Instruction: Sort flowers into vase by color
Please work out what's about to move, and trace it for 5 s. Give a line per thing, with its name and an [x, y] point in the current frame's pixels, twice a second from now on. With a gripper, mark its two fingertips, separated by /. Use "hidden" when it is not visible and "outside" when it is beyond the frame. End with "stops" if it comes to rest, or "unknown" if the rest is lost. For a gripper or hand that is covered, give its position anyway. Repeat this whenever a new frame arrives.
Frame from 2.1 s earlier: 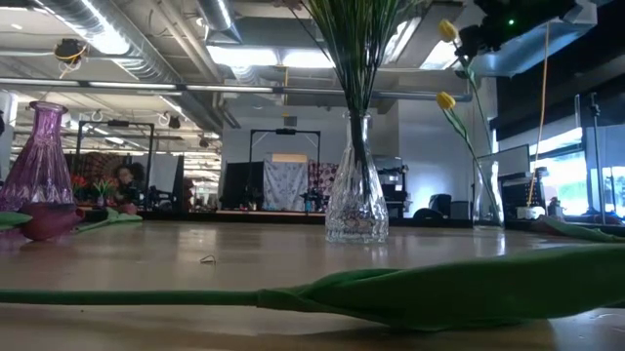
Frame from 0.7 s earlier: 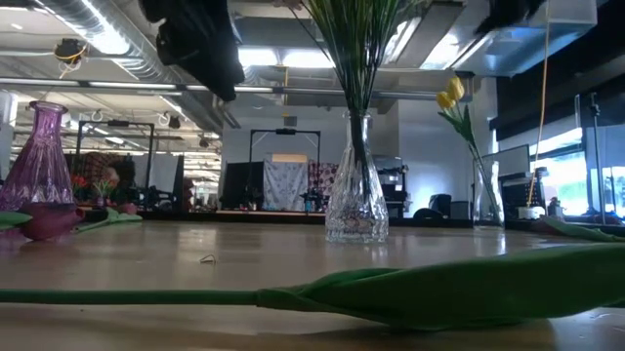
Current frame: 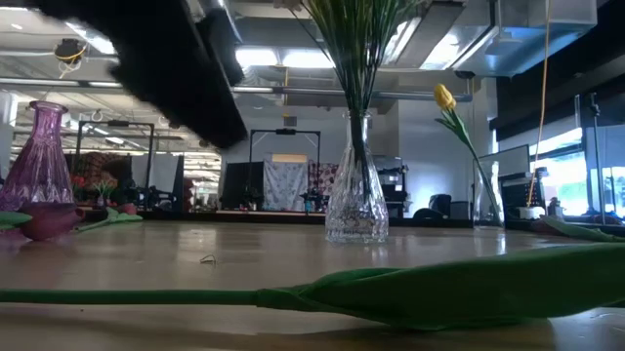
yellow tulip: [430, 291] [426, 291] [414, 245] hidden hidden hidden hidden hidden [251, 12] [252, 13] [278, 14]
robot's left gripper: [239, 151]/[198, 92] [371, 299]/[388, 312] outside outside outside outside outside outside outside outside outside

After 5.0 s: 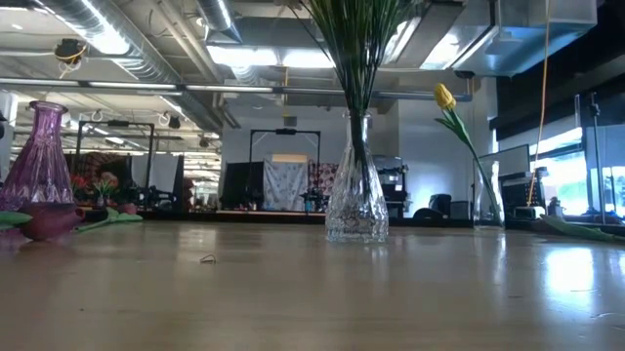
yellow tulip: [278, 14] [415, 24] [471, 74] [473, 91] [475, 110] [476, 127] stops
red tulip: [37, 221] [37, 221] [37, 221] [37, 221] [37, 221] [37, 221] [37, 221] [37, 221] [39, 223] [53, 210] [117, 89]
robot's left gripper: outside outside outside outside [215, 29]/[221, 15] [146, 60]/[153, 42] outside outside outside outside [175, 4]/[176, 3]
robot's right gripper: outside [384, 13]/[384, 13] [456, 61]/[457, 61] [458, 80]/[459, 80] [460, 90]/[465, 88] [464, 56]/[468, 52] [459, 22]/[463, 19] outside outside outside outside

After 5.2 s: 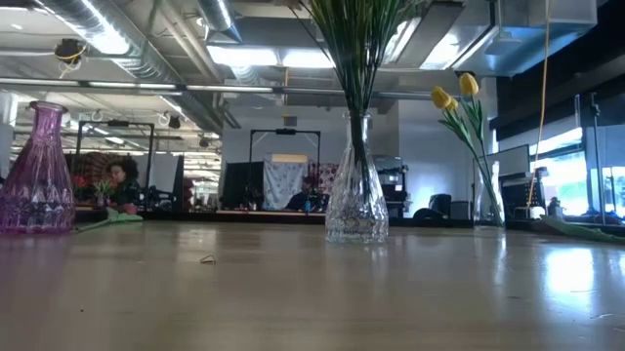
yellow tulip: [476, 126] [476, 126] [476, 126] [476, 126] [476, 126] [476, 126] [476, 126] [478, 126] [490, 125] stops
red tulip: [146, 31] [107, 24] [78, 47] [74, 51] [70, 55] [67, 55] [77, 50] stops
red tulip: [576, 230] [576, 230] [576, 230] [576, 230] [576, 230] [576, 230] [576, 230] [577, 230] [580, 232] [577, 226] [550, 202]
robot's left gripper: outside outside outside [117, 6]/[117, 4] [98, 33]/[95, 27] [38, 12]/outside outside outside outside outside outside
robot's right gripper: outside outside outside outside outside outside [521, 113]/[528, 118] [539, 205]/[549, 202] [573, 233]/[585, 233] [574, 229]/[575, 229] [535, 204]/[536, 205]

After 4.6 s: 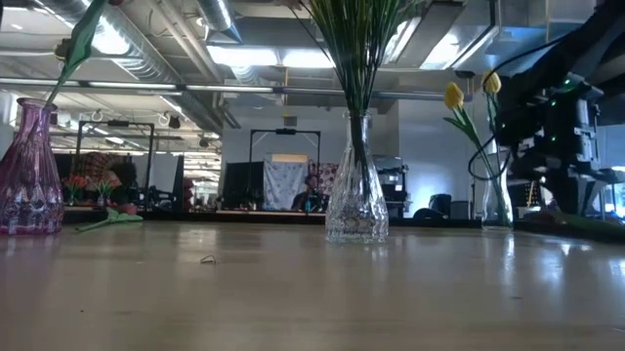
red tulip: [576, 225] [544, 197] [439, 77] [332, 24] hidden hidden hidden hidden hidden [56, 22] [50, 39]
robot's right gripper: [568, 224]/[569, 224] [527, 200]/[527, 200] [424, 67]/[424, 67] outside outside outside outside outside outside outside outside

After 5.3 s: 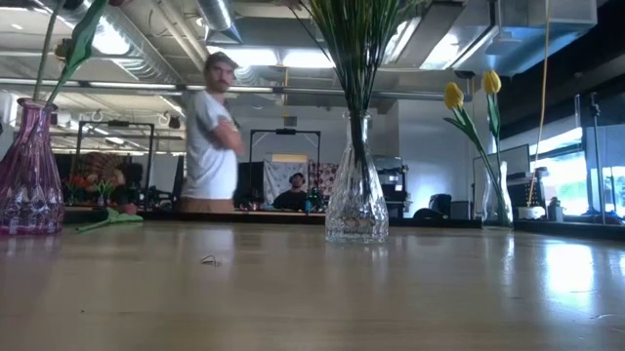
red tulip: [46, 47] [51, 44] [56, 42] [59, 42] [57, 47] stops
robot's left gripper: outside outside outside outside [102, 23]/[99, 8] [61, 26]/[57, 5] outside [110, 8]/[120, 0] [169, 52]/[181, 48] [145, 147]/[160, 148] [115, 199]/[135, 203]

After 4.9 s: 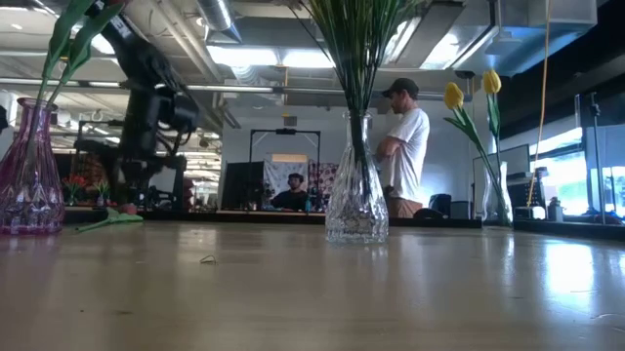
red tulip: [115, 217] [115, 217] [123, 216] [176, 109] [98, 68] [35, 35] [44, 47] [52, 53] [53, 51] [47, 50] [38, 51]
robot's left gripper: [119, 194]/[138, 197] [104, 208]/[122, 211] [120, 221]/[125, 221] [179, 124]/[180, 124] outside outside outside outside outside outside outside

